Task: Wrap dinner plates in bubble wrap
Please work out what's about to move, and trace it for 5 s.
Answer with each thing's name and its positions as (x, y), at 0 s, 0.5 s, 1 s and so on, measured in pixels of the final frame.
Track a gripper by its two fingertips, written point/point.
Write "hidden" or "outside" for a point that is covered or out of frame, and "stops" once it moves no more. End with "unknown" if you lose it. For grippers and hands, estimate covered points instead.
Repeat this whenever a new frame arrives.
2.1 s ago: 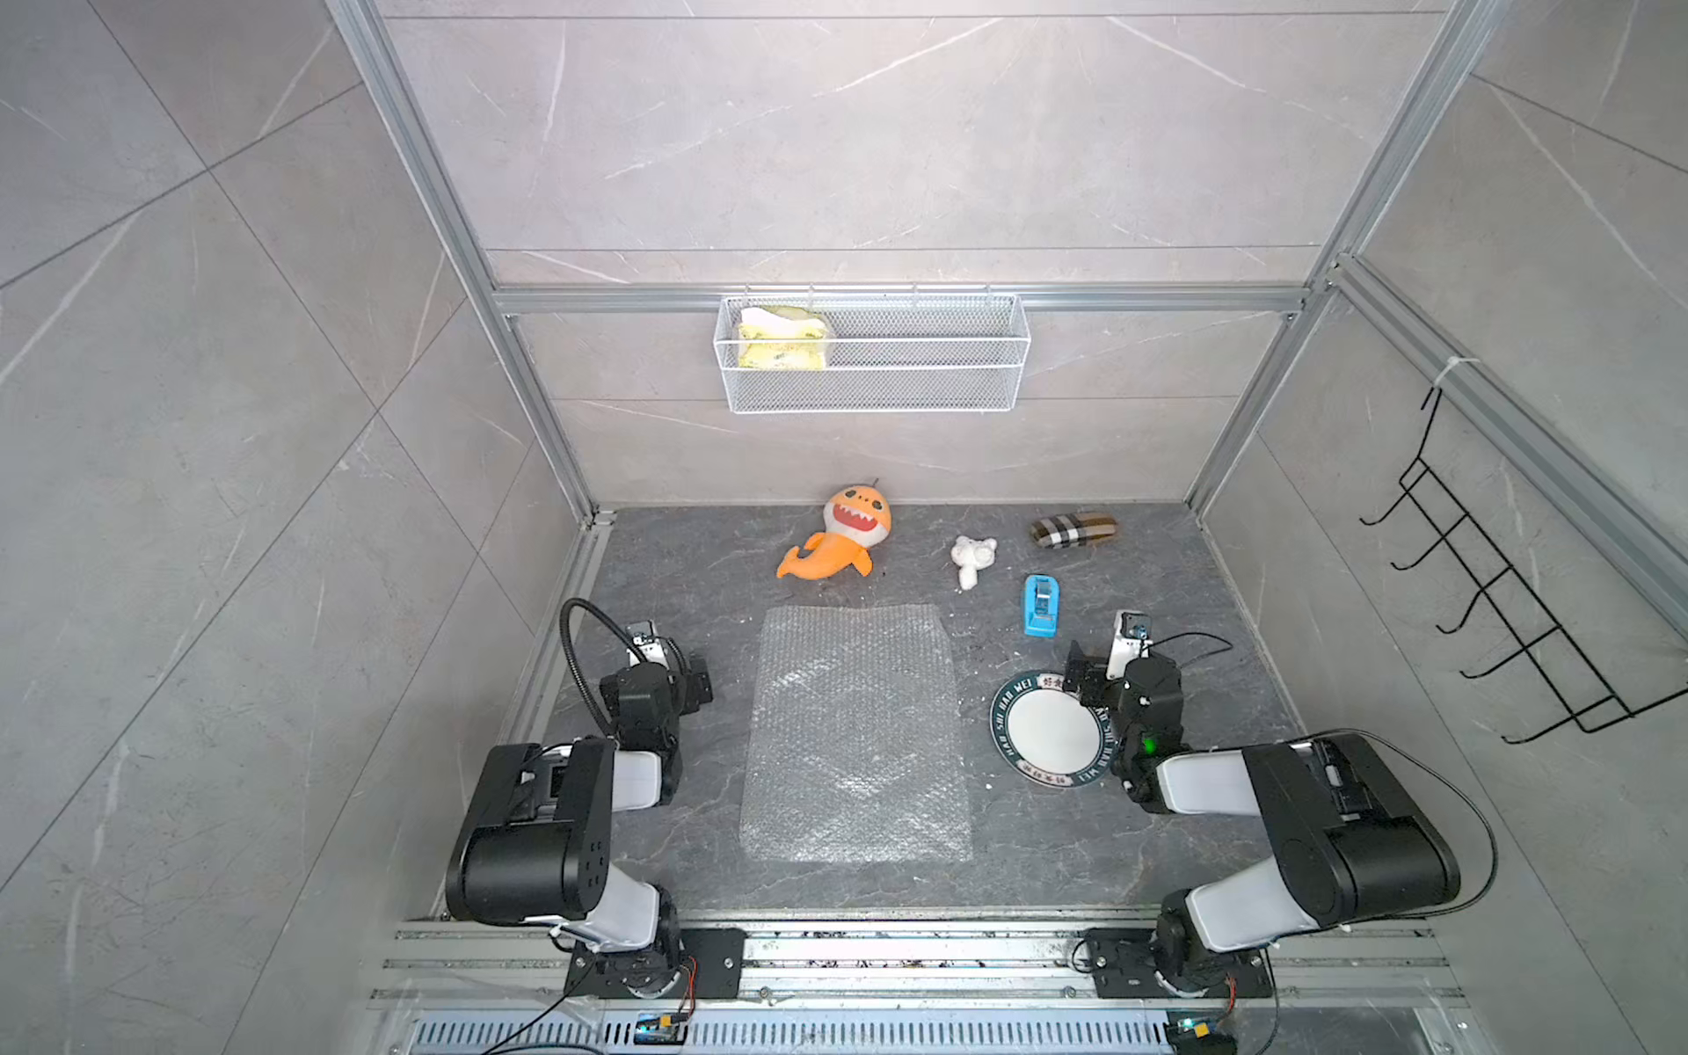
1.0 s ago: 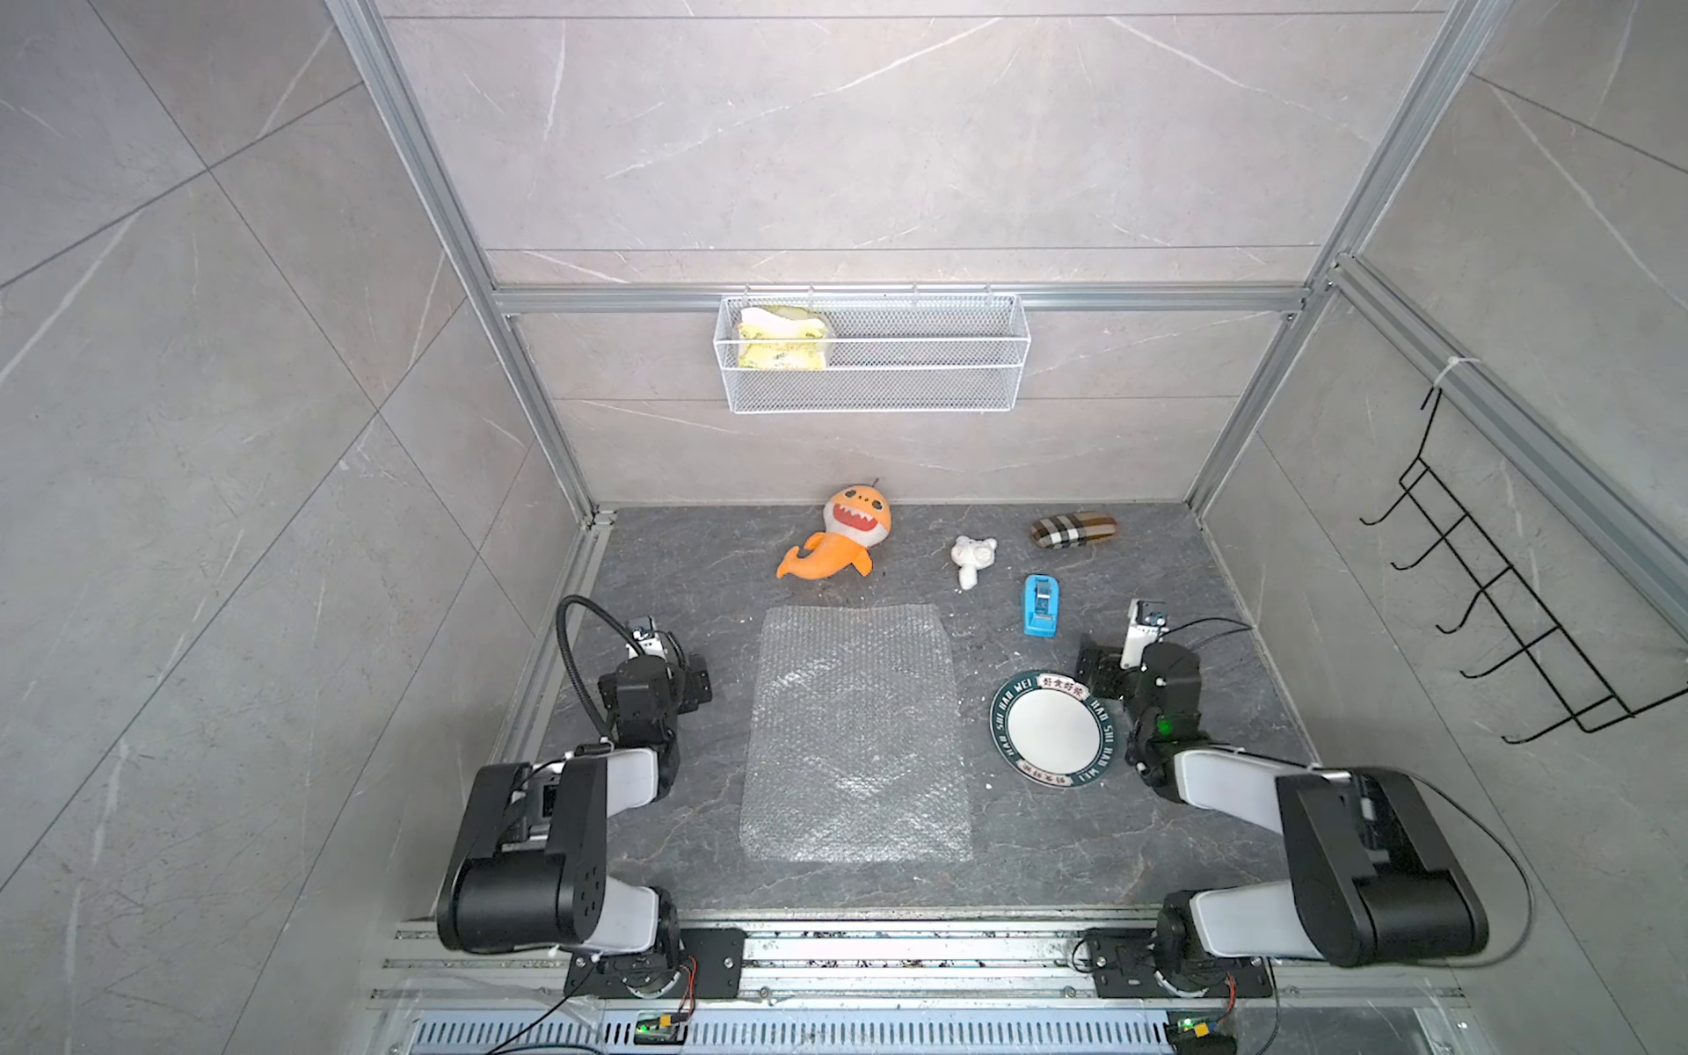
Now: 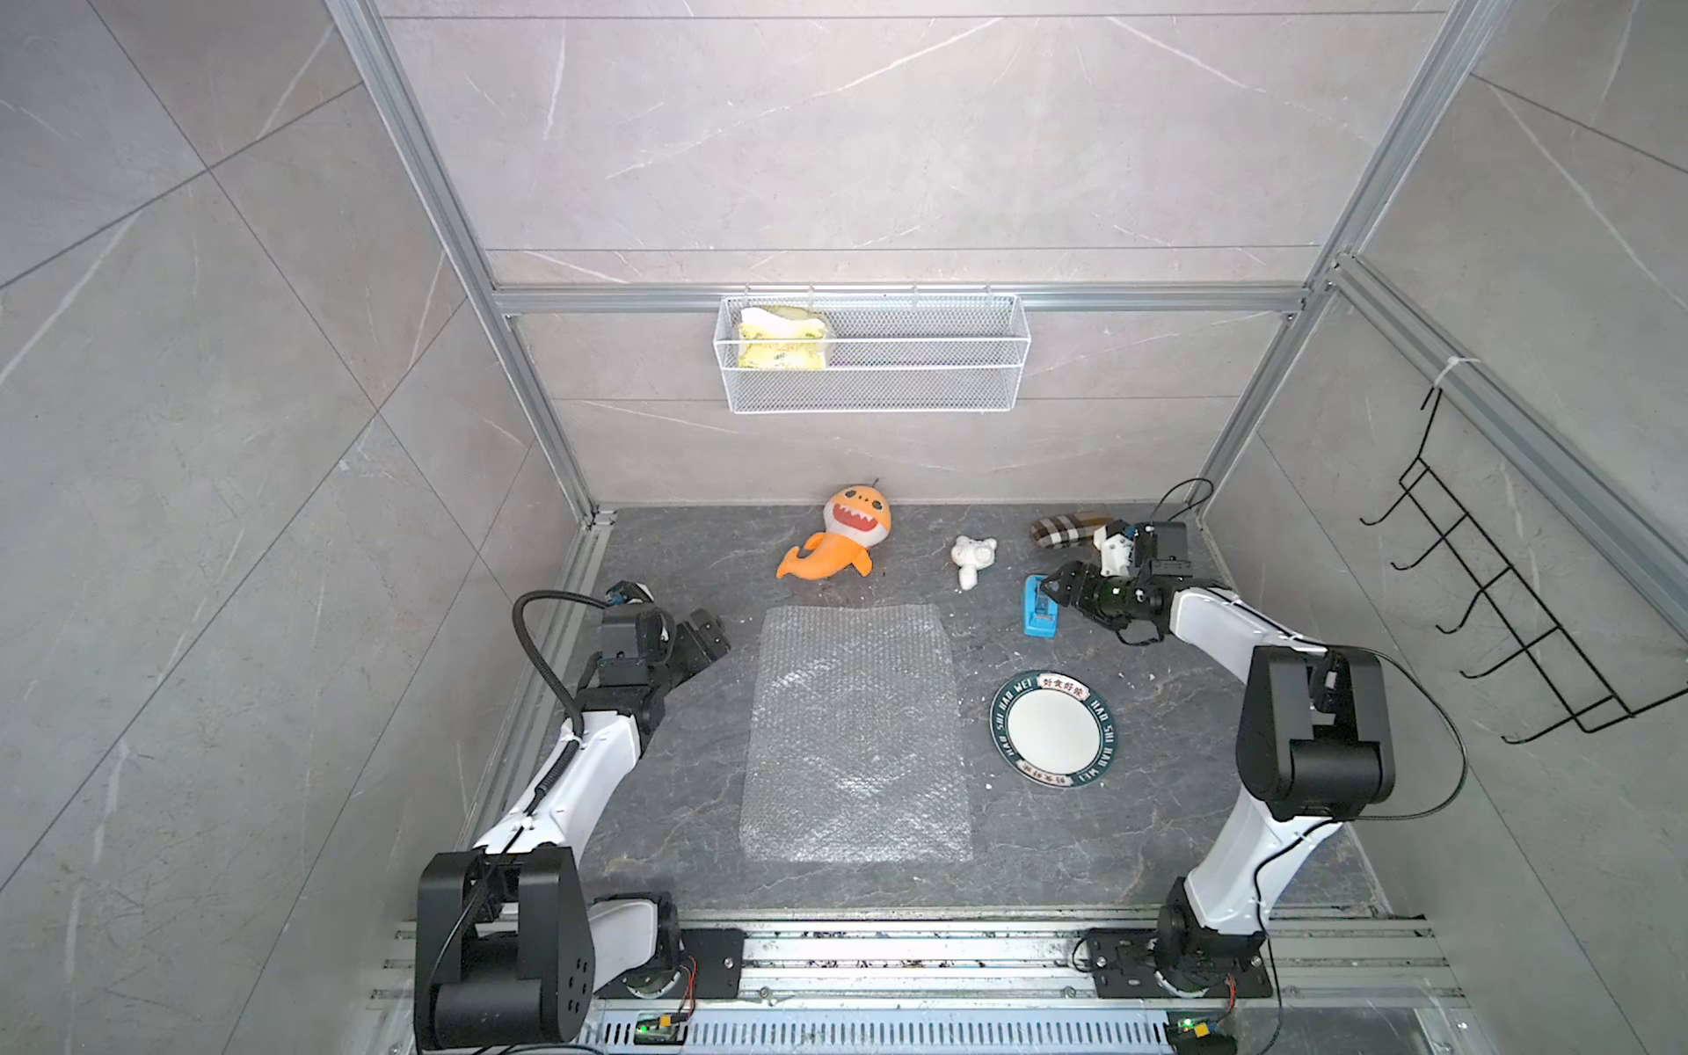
white plate with dark green rim: (1052, 728) (1050, 729) (1038, 731) (1007, 724) (977, 700) (919, 691) (860, 718) (854, 722) stops
robot's left gripper: (672, 653)/(721, 620) (689, 667)/(737, 634) (695, 672)/(742, 639) (696, 680)/(743, 645) (694, 687)/(741, 652) (703, 725)/(747, 684) (707, 745)/(750, 702) (706, 777)/(750, 731) (707, 782)/(749, 736) (702, 804)/(746, 756) (726, 836)/(766, 793)
robot's right gripper: (1042, 586)/(1073, 602) (1060, 657)/(1101, 675) (1058, 709)/(1090, 726) (1049, 717)/(1055, 722) (1047, 705)/(1048, 705) (961, 687)/(962, 688) (911, 709)/(912, 709) (906, 712)/(907, 712) (894, 710)/(895, 710) (898, 715)/(903, 717) (906, 703)/(920, 707)

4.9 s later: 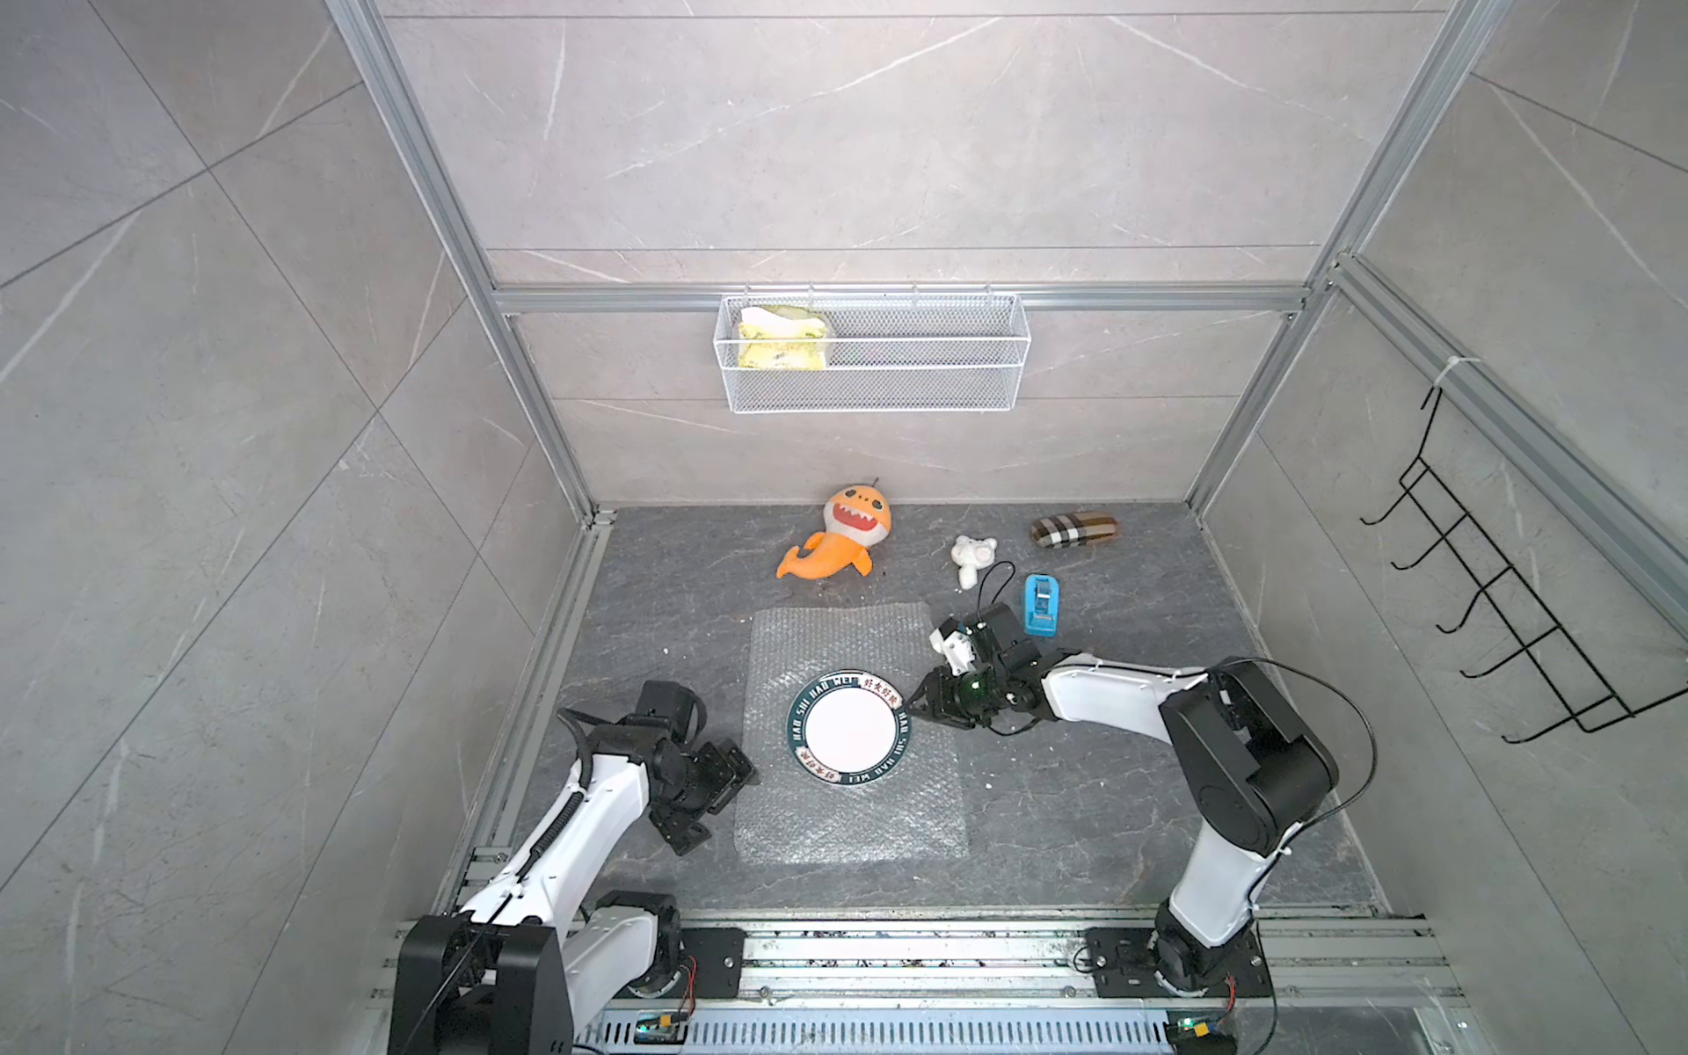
clear bubble wrap sheet: (849, 733) (851, 733) (859, 721) (876, 713) (888, 712) stops
robot's left gripper: (714, 830)/(757, 782) (738, 854)/(765, 825) (783, 764)/(785, 762) (834, 692)/(834, 692) (857, 695)/(857, 694) (862, 696)/(867, 690) (856, 690)/(868, 675) (858, 677)/(863, 672) (860, 694)/(864, 690) stops
robot's right gripper: (905, 710)/(919, 714) (910, 696)/(924, 700) (913, 702)/(928, 705) (912, 702)/(929, 703) (868, 715)/(887, 713) (857, 713)/(875, 711) (871, 709)/(875, 708) (873, 707)/(880, 706) (878, 703)/(884, 703) (904, 734)/(921, 728) (884, 860)/(903, 835)

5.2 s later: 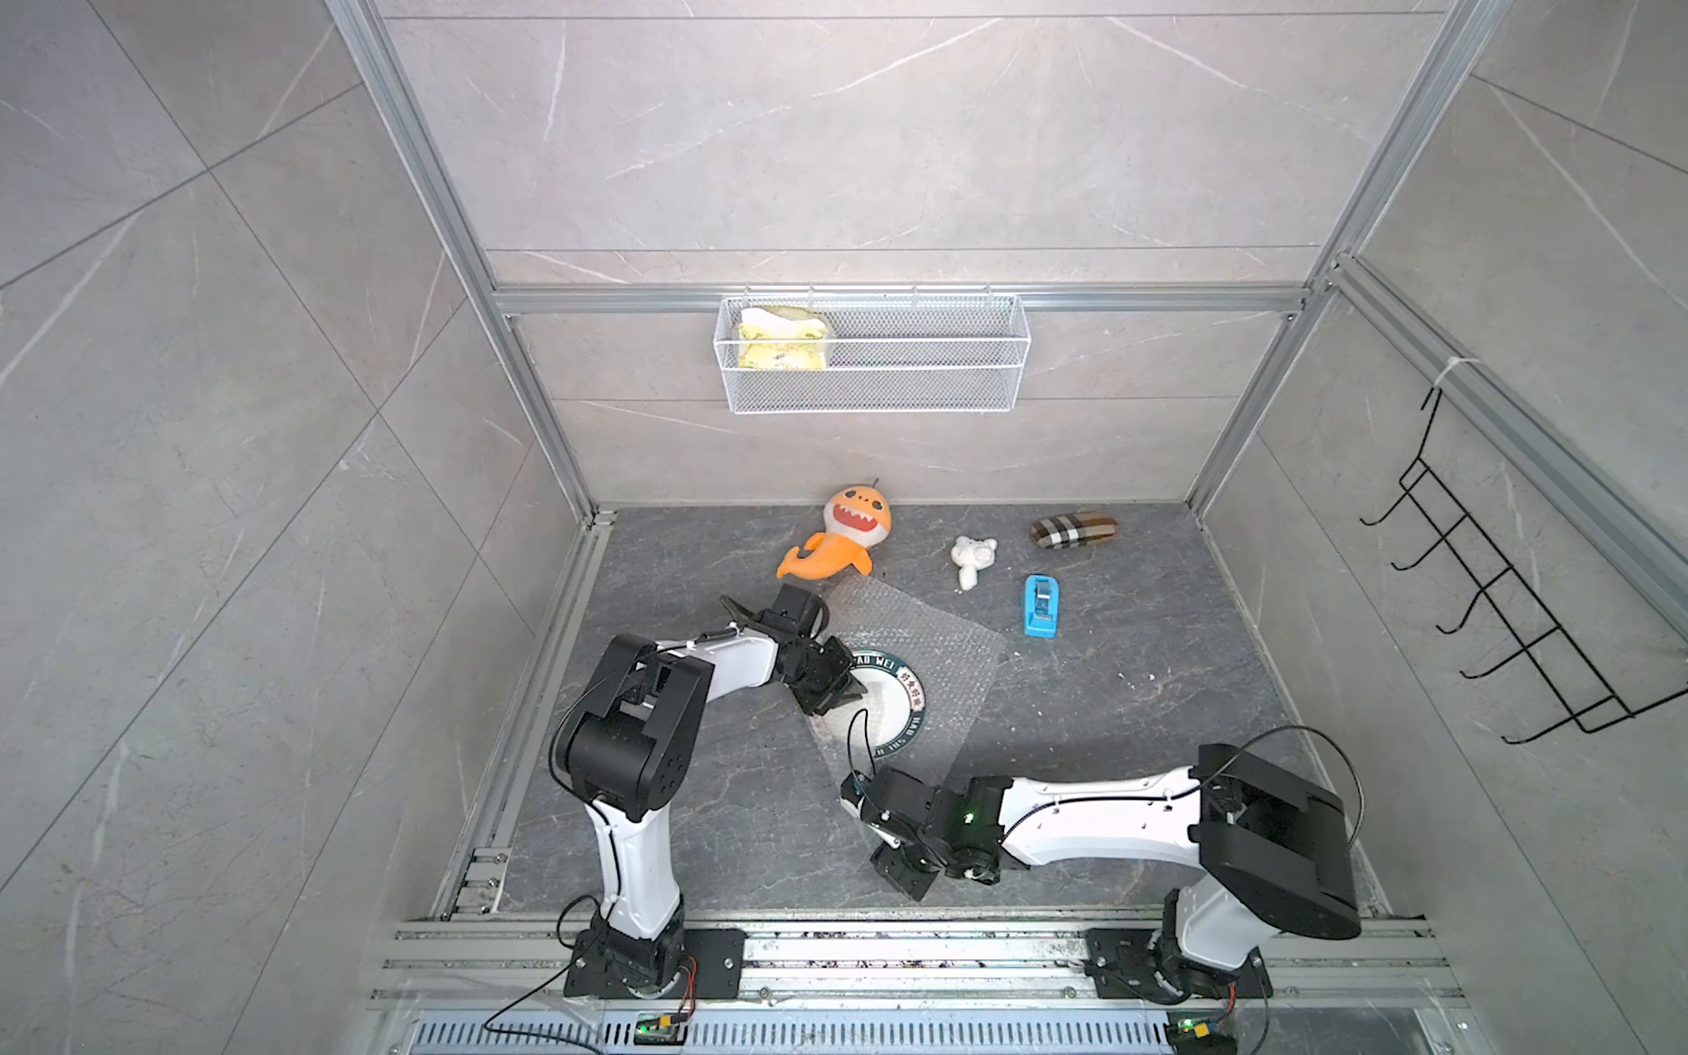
clear bubble wrap sheet: (894, 712) (894, 707) (894, 689) (893, 674) stops
robot's left gripper: (863, 694)/(867, 690) (865, 693)/(868, 689) (865, 694)/(868, 690) (868, 694)/(871, 690) (866, 693)/(871, 687) (826, 660)/(834, 648) (860, 694)/(865, 687) (855, 704)/(860, 698) stops
robot's right gripper: (880, 871)/(898, 844) (890, 850)/(892, 847) (889, 749)/(889, 749) (871, 691)/(872, 691) (885, 692)/(885, 692) (885, 688)/(885, 688) (884, 686)/(884, 686) (884, 689)/(887, 688) (874, 677)/(889, 670) (950, 652)/(979, 652) (973, 643)/(1012, 652)

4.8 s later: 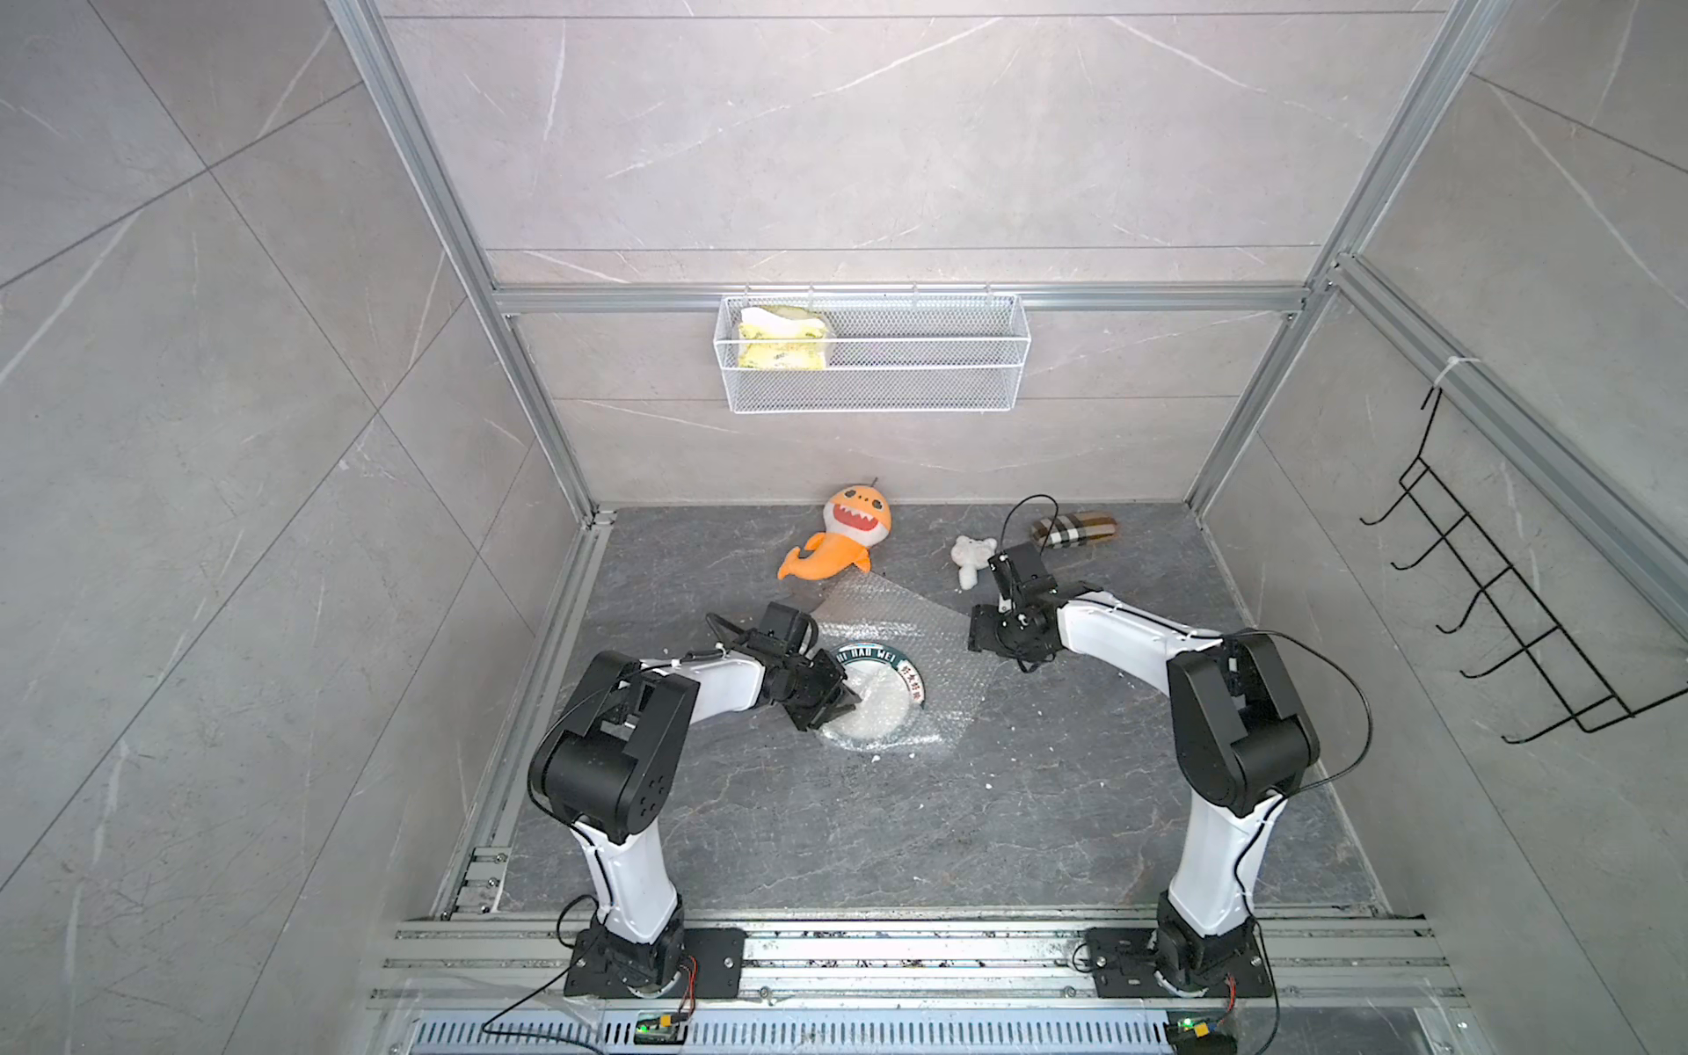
robot's right gripper: (972, 638)/(1011, 645) (967, 636)/(984, 642) (915, 636)/(919, 636) (869, 679)/(872, 679) (858, 714)/(872, 709) (854, 715)/(872, 709) (855, 715)/(872, 709) (854, 715)/(872, 709) (868, 685)/(887, 680) (879, 688)/(898, 684) (861, 687)/(879, 684)

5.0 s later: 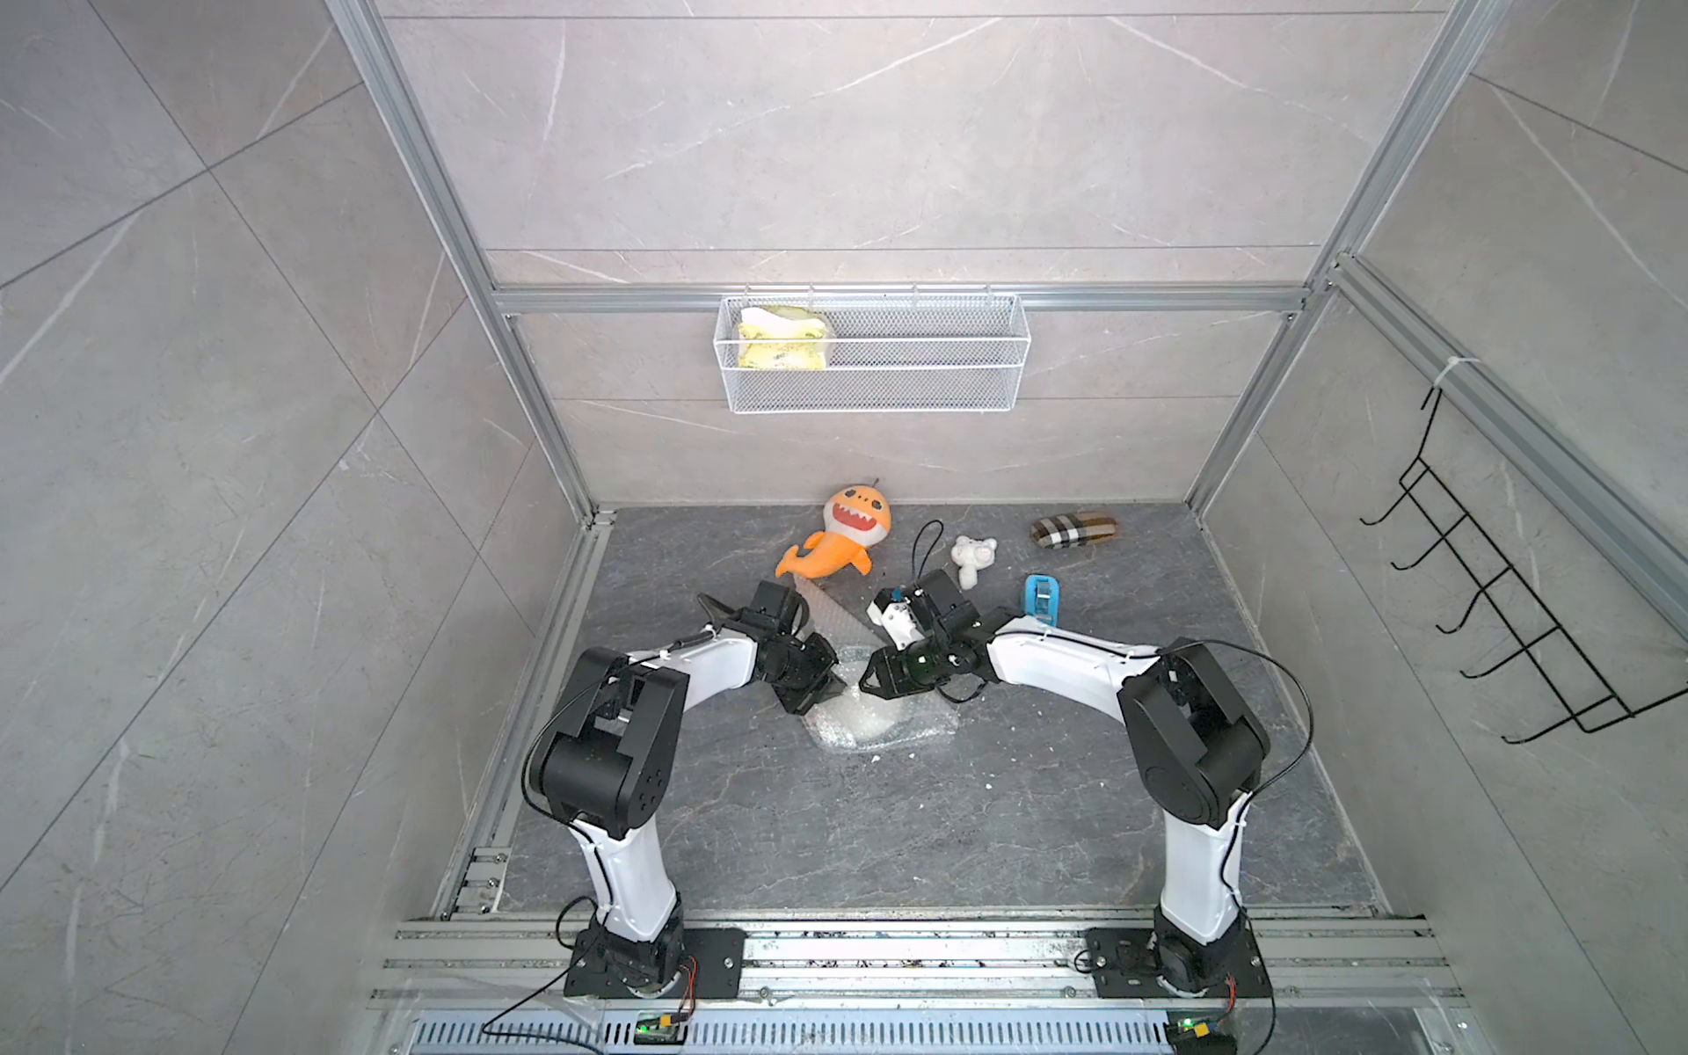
white plate with dark green rim: (862, 694) (854, 696) (845, 700) (839, 702) stops
clear bubble wrap sheet: (868, 683) (860, 686) (850, 691) (844, 695) (838, 698) stops
robot's left gripper: (847, 686)/(847, 686) (837, 683)/(837, 683) (825, 686)/(825, 686) (814, 696)/(814, 696) (810, 698)/(810, 698) (802, 700)/(805, 697) (727, 663)/(741, 637) (719, 625)/(733, 602) (733, 621)/(733, 621) (765, 630)/(765, 630) (801, 685)/(801, 685)
robot's right gripper: (861, 687)/(879, 684) (847, 695)/(865, 691) (828, 704)/(844, 701) (818, 705)/(835, 702) (814, 691)/(820, 691) (814, 713)/(818, 713) stops

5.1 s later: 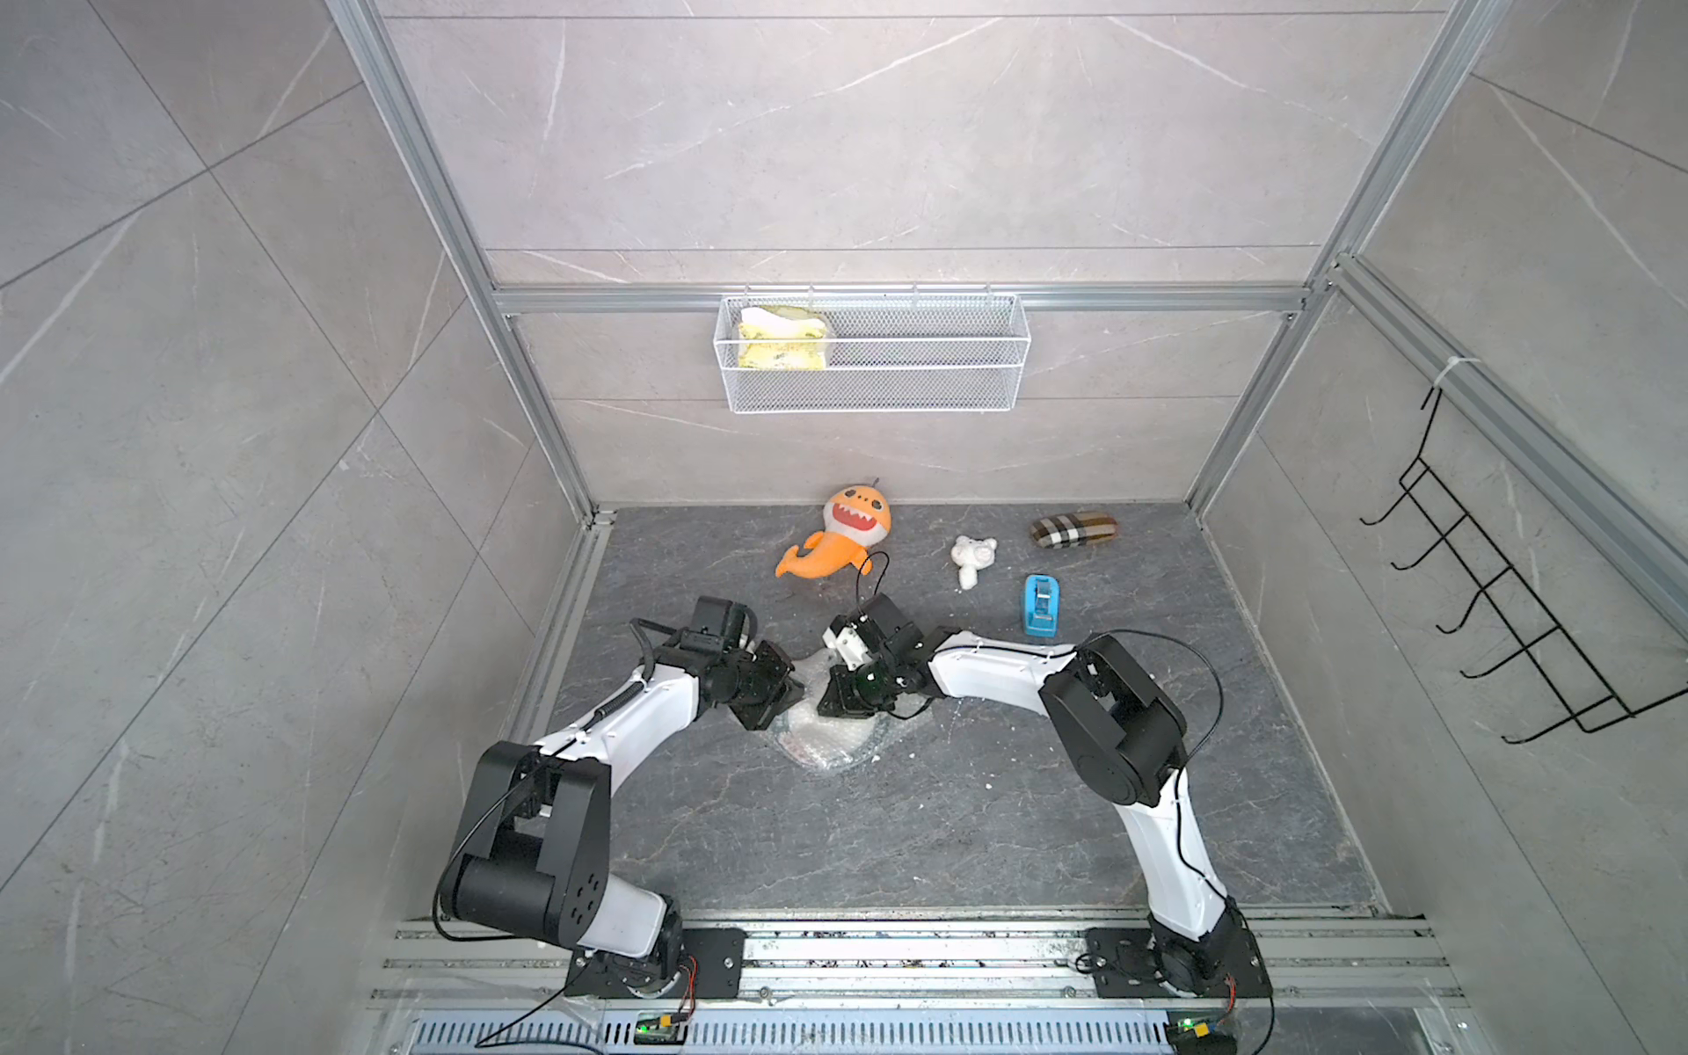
robot's left gripper: (809, 690)/(809, 690) (820, 726)/(820, 726) (824, 737)/(824, 737) (827, 741)/(827, 741) (828, 741)/(828, 741) (829, 741)/(829, 741) (820, 742)/(820, 742) (797, 711)/(804, 701) (842, 698)/(844, 695) (847, 721)/(847, 720) (836, 738)/(837, 737)
robot's right gripper: (820, 712)/(823, 712) (821, 712)/(824, 712) (820, 712)/(825, 712) (845, 691)/(855, 691) (815, 665)/(849, 664) (852, 701)/(860, 700) (865, 713)/(872, 712) stops

